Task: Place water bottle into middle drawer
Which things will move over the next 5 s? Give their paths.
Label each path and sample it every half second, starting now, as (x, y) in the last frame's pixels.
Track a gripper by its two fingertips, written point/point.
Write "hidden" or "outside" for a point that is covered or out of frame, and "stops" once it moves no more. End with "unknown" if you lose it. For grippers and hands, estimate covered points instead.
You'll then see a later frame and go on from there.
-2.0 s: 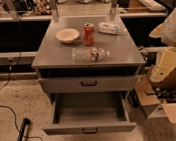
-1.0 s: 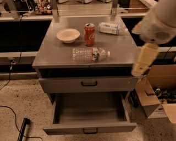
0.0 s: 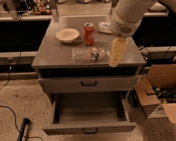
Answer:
clear water bottle with red-edged label: (90, 54) (90, 54) (90, 54) (90, 54) (90, 54) (90, 54) (90, 54) (90, 54) (90, 54) (97, 53) (103, 52)
robot gripper with yellow fingers: (113, 65)/(109, 27) (109, 64)/(105, 30) (103, 61)/(100, 32) (100, 64)/(97, 36) (98, 66)/(95, 40) (96, 64)/(94, 45) (96, 61)/(94, 48) (96, 60)/(94, 48) (96, 60)/(94, 48) (103, 61)/(101, 47) (110, 61)/(108, 45)

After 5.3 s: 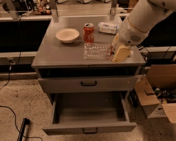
clear water bottle with red-edged label: (108, 52) (106, 58) (104, 69) (102, 81) (100, 90) (99, 91) (96, 104) (96, 110) (100, 111) (99, 111) (98, 110)
robot gripper with yellow fingers: (115, 61)/(113, 44) (112, 68)/(111, 51) (110, 79)/(109, 62) (107, 90)/(107, 75) (104, 100)/(106, 86) (102, 100)/(104, 86) (99, 113)/(102, 100) (100, 119)/(103, 106) (104, 121)/(107, 108) (102, 120)/(106, 108) (102, 118)/(105, 107)

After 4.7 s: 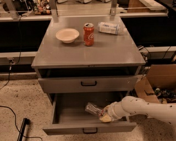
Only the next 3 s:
clear water bottle with red-edged label: (98, 112) (99, 110) (100, 107) (101, 105) (101, 105) (99, 107) (96, 113)
robot gripper with yellow fingers: (101, 120)/(105, 108) (102, 117)/(106, 106) (103, 114)/(107, 103) (104, 113)/(108, 102) (103, 113)/(108, 102) (103, 115)/(108, 101) (102, 120)/(109, 98)

